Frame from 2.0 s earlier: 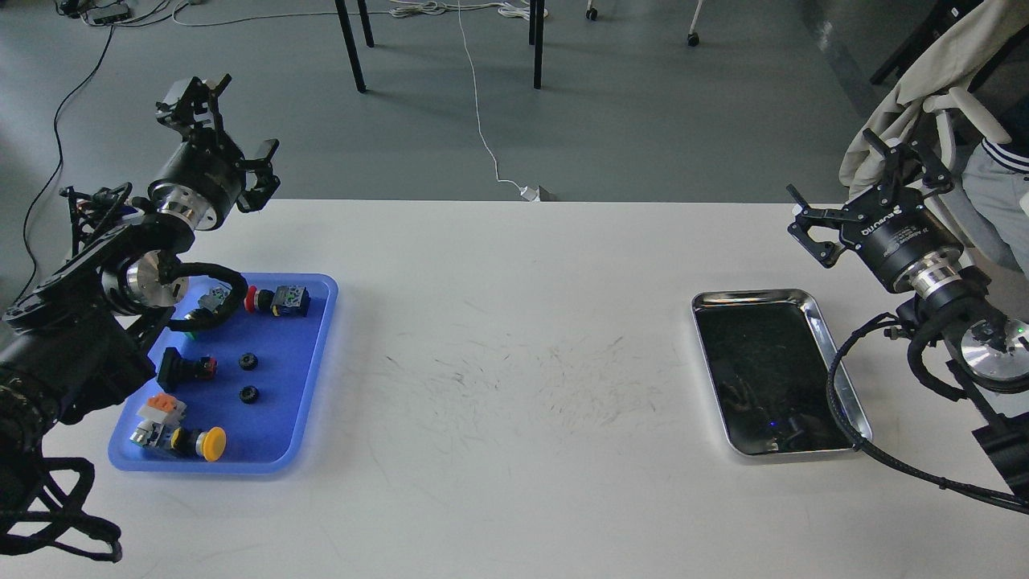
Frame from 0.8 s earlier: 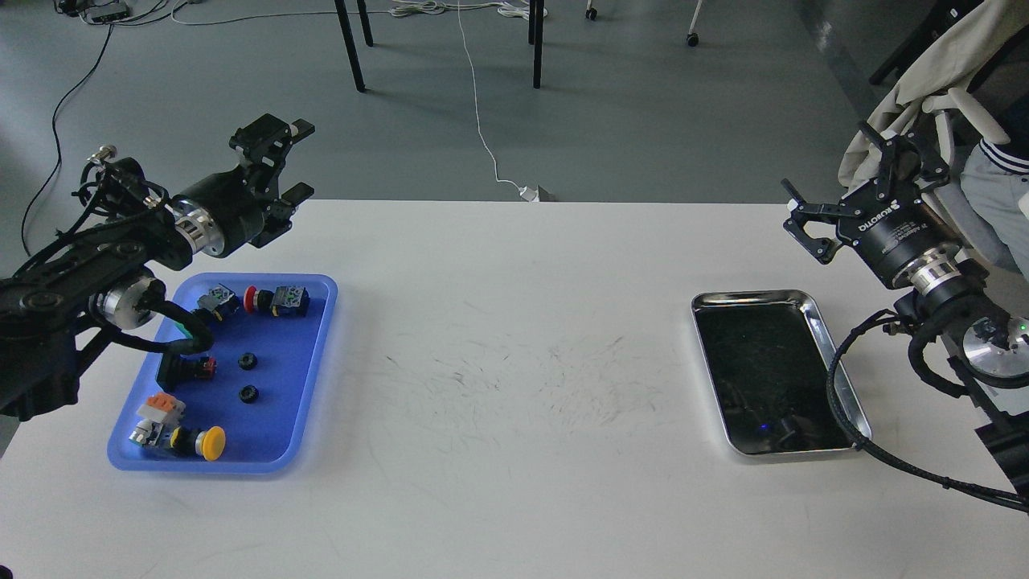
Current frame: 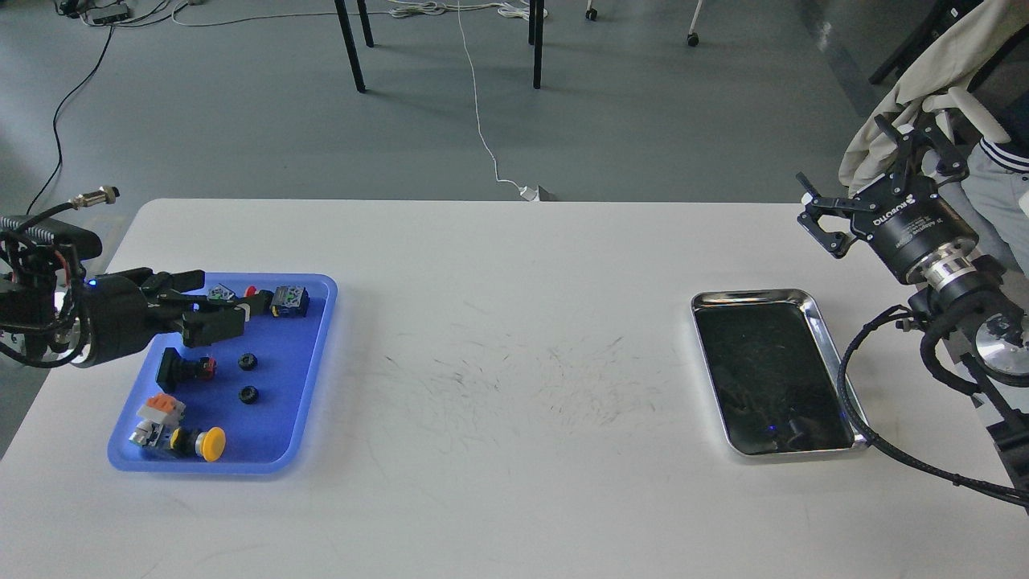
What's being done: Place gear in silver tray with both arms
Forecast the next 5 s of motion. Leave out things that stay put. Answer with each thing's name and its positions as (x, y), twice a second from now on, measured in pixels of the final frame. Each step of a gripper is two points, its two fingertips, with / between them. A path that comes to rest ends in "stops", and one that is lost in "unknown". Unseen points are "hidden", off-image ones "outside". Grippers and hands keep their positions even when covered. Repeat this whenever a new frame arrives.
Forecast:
small black gear: (248, 360) (248, 360) (248, 360) (250, 360) hidden hidden hidden hidden hidden (598, 386) (598, 386)
robot's left gripper: (258, 300)/(204, 281) (259, 359)/(210, 338) (277, 361)/(237, 344) (256, 360)/(253, 359) (251, 271)/(248, 269) (603, 314)/(599, 311) (633, 359)/(629, 356) (607, 362)/(602, 358) (620, 395)/(571, 363) (575, 218)/(522, 223) (265, 91)/(275, 156)
robot's right gripper: (876, 119)/(804, 172) (885, 113)/(810, 166) (904, 108)/(827, 161) (908, 104)/(830, 157) (906, 103)/(829, 157) (906, 110)/(830, 164) (922, 108)/(845, 162) (921, 110)/(844, 164) (915, 113)/(840, 168) (900, 98)/(824, 156) (638, 147)/(656, 212)

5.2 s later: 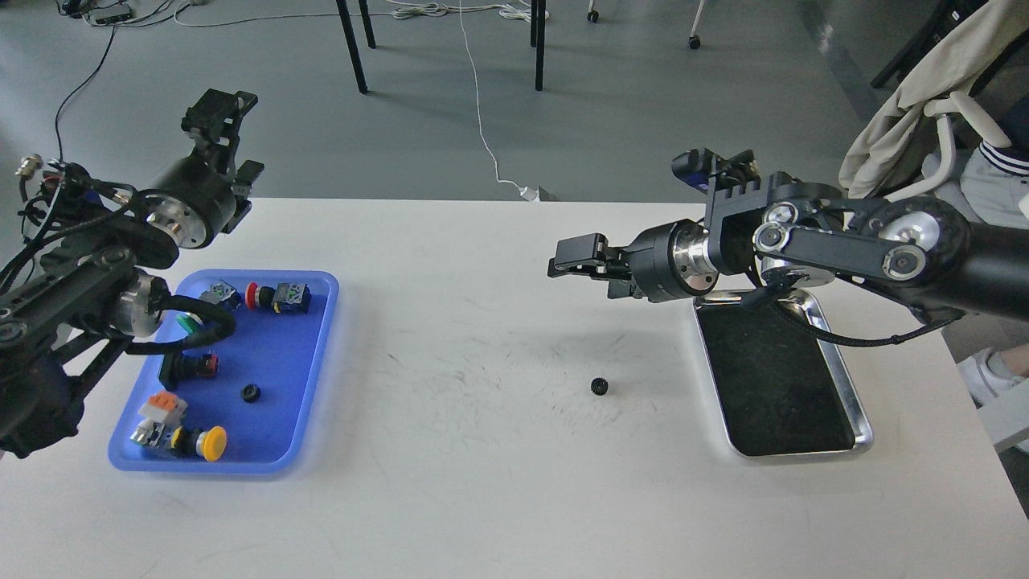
robot's left gripper: (246, 97)/(257, 161) (237, 90)/(250, 155) (229, 82)/(244, 146) (220, 78)/(236, 143) (215, 75)/(230, 141) (211, 73)/(227, 139) (210, 74)/(226, 139) (211, 74)/(227, 139) (196, 63)/(215, 130) (180, 51)/(201, 119) (177, 49)/(199, 117)
robot's right gripper: (556, 256)/(608, 283) (543, 363)/(600, 354) (561, 384)/(609, 374) (574, 384)/(602, 377) (579, 377)/(595, 373) (588, 375)/(589, 375) (582, 283)/(644, 277) (644, 221)/(710, 226) (596, 370)/(656, 357) (581, 399)/(636, 385) (582, 406)/(612, 396)

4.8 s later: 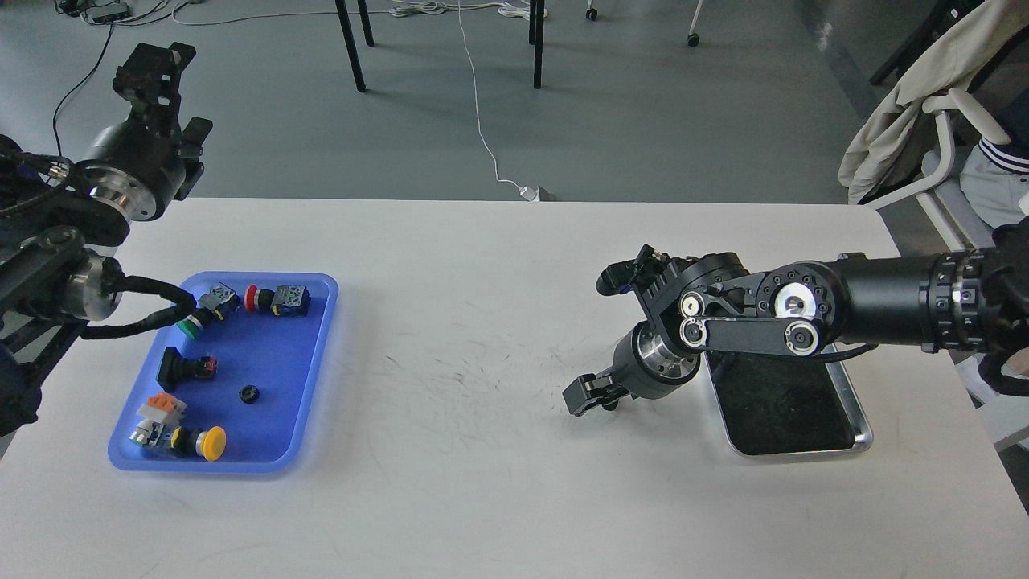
small black gear: (609, 400) (606, 402) (603, 337) (804, 274) (758, 347) stops
robot's left gripper: (178, 49)/(200, 118) (175, 49)/(197, 118) (166, 52)/(188, 120) (176, 57)/(196, 124) (178, 50)/(198, 118) (171, 46)/(193, 115) (172, 49)/(192, 117) (116, 6)/(133, 82) (108, 111)/(67, 158) (262, 323)/(204, 299) (307, 385)/(262, 353)
robot's right gripper: (579, 406)/(626, 392) (600, 396)/(605, 395) (598, 327)/(599, 327) (804, 265)/(806, 266) (757, 350)/(759, 351) (752, 339)/(771, 344) (754, 280)/(810, 303) (806, 12)/(786, 98) (942, 162)/(868, 199) (841, 195)/(783, 240) (839, 199)/(781, 244)

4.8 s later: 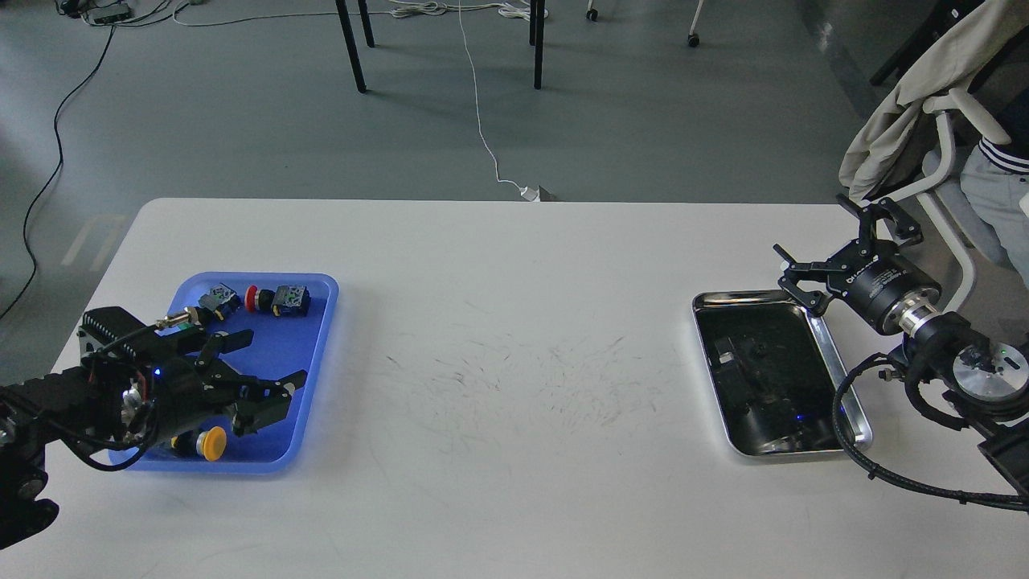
small black gear: hidden (249, 394) (249, 394) (249, 394) hidden hidden hidden hidden hidden (595, 386) (595, 386)
robot's left gripper: (303, 377)/(255, 342) (306, 401)/(269, 374) (291, 403)/(255, 380) (270, 396)/(245, 380) (254, 388)/(251, 386) (296, 278)/(293, 276) (595, 314)/(592, 312) (635, 373)/(631, 370) (609, 383)/(597, 377) (622, 367)/(569, 350) (531, 140)/(501, 184)
robot's right gripper: (838, 199)/(780, 244) (841, 199)/(784, 244) (844, 198)/(786, 245) (850, 198)/(792, 244) (851, 198)/(793, 244) (866, 187)/(806, 235) (898, 179)/(834, 225) (902, 181)/(838, 228) (904, 180)/(840, 226) (897, 182)/(834, 229) (759, 156)/(741, 225)

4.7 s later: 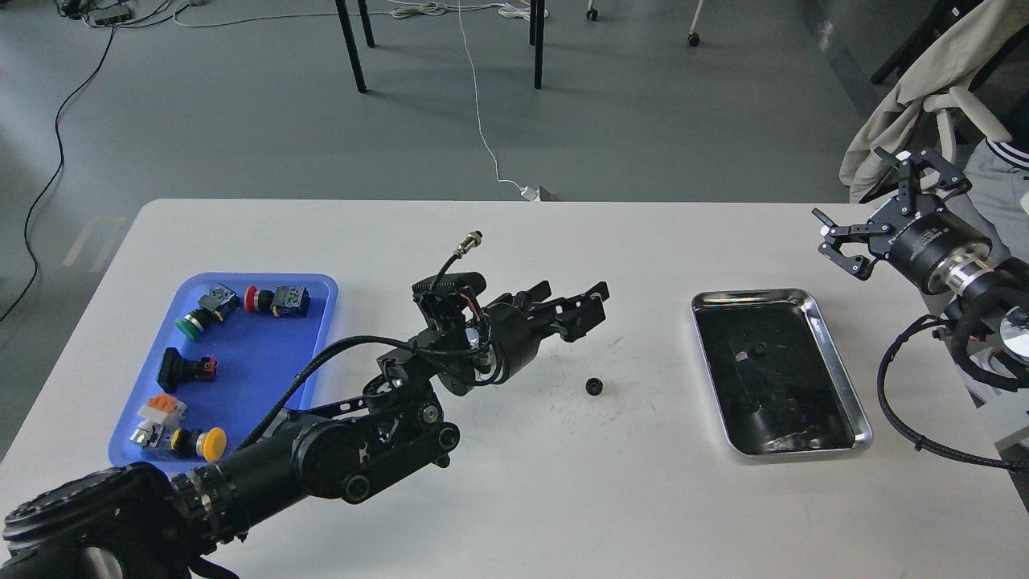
small black gear: (595, 386) (595, 386) (595, 386) (595, 386) (595, 386) (595, 386) (605, 353) (615, 319) (694, 279) (729, 326) (759, 375)
robot's left gripper: (606, 294)/(553, 293) (399, 76)/(400, 139) (270, 89)/(298, 155) (254, 99)/(285, 163) (244, 109)/(277, 171) (236, 107)/(269, 169) stops
robot's right gripper: (878, 153)/(820, 208) (671, 207)/(693, 260) (562, 314)/(622, 315) (559, 363)/(618, 351) (556, 381)/(611, 364) (556, 390)/(603, 373) (575, 385)/(595, 377) (582, 380)/(586, 378) (681, 267)/(686, 267) (765, 359)/(770, 359) (744, 383)/(805, 378)

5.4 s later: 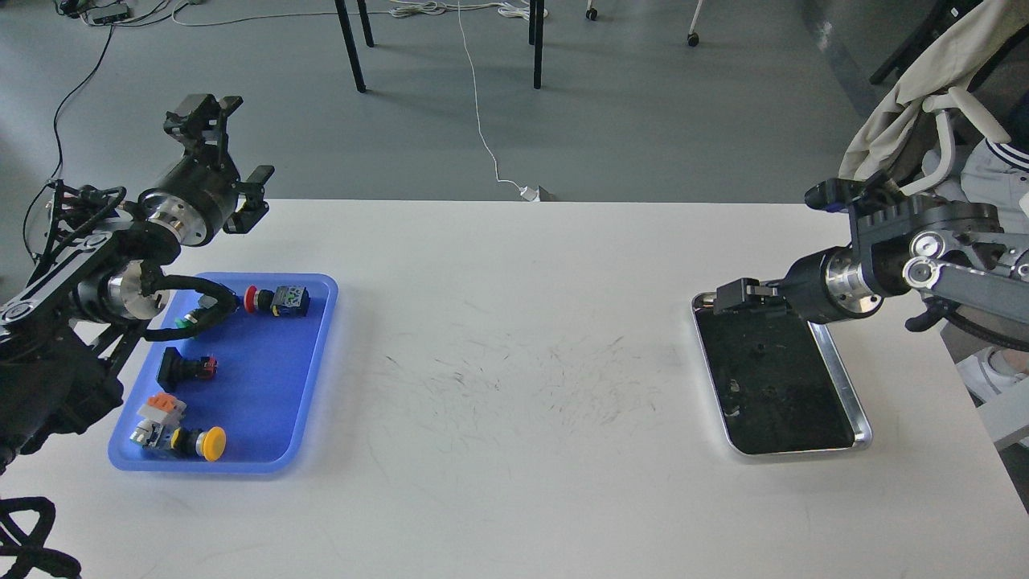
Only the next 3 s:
robot's left gripper: (231, 101)/(264, 164) (205, 66)/(246, 131) (215, 79)/(263, 140) (229, 74)/(276, 135) (230, 72)/(277, 133) (235, 69)/(282, 131) (233, 56)/(282, 119)
robot's right gripper: (709, 273)/(768, 283) outside/(835, 45) (857, 129)/(789, 177) (845, 128)/(777, 177) (845, 124)/(776, 171) stops

